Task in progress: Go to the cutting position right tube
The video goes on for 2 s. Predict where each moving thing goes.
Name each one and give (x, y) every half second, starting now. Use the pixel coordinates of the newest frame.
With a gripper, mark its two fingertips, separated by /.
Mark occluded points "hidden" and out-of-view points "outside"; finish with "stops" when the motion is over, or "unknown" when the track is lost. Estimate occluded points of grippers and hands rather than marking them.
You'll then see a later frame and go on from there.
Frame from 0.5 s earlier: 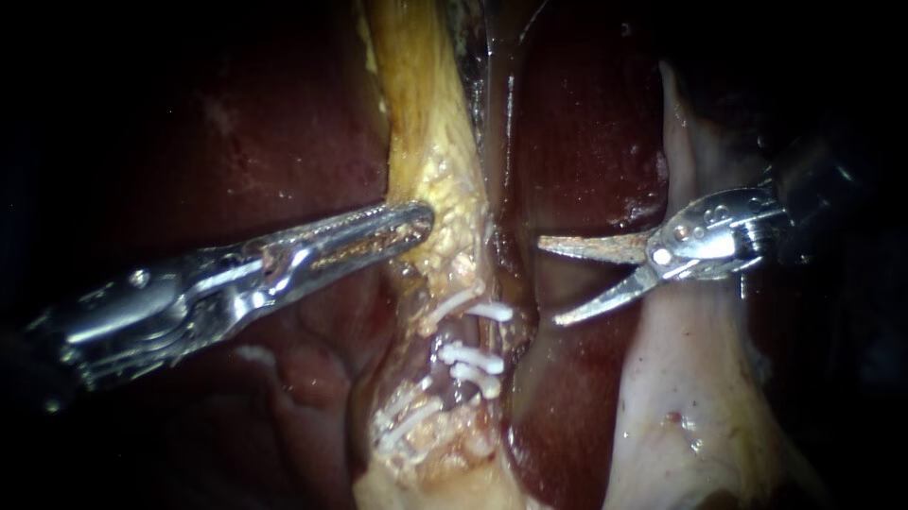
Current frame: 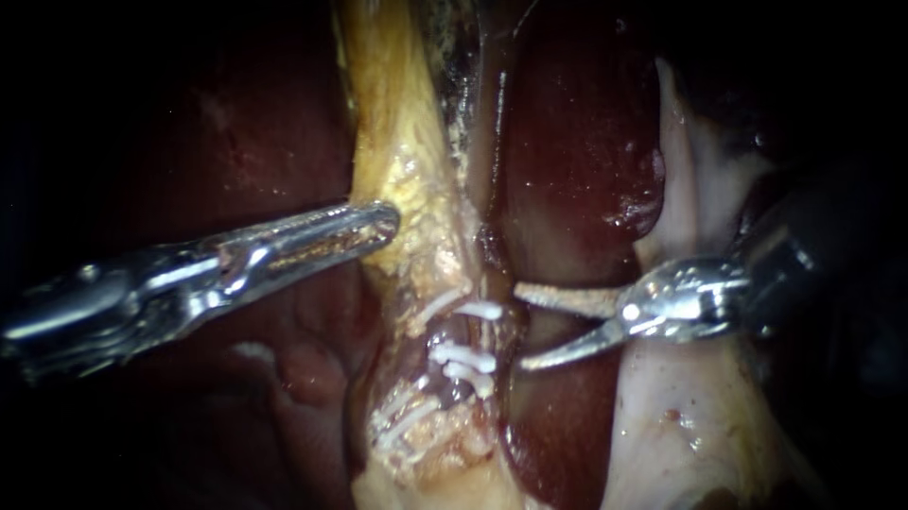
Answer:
yellow gallbladder: (402, 143) (372, 146) stops
left gripper: (396, 211)/(396, 227) (329, 211)/(329, 228) (318, 213)/(318, 229) stops
right gripper: (516, 289)/(522, 366) (478, 350)/(487, 408) (460, 326)/(467, 374) (434, 324)/(441, 374) (409, 322)/(415, 374)

